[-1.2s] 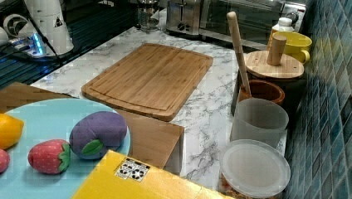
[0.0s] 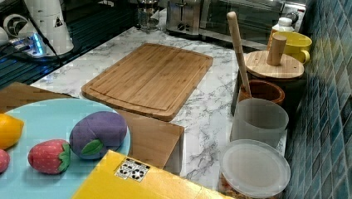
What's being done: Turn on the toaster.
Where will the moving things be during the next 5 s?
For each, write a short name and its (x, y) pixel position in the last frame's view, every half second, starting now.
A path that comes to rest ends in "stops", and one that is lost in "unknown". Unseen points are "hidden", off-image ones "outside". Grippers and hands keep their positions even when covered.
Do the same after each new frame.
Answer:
toaster lever: (181, 5) (181, 5) (181, 5) (181, 5) (181, 5) (181, 5) (181, 8) (180, 15) stops

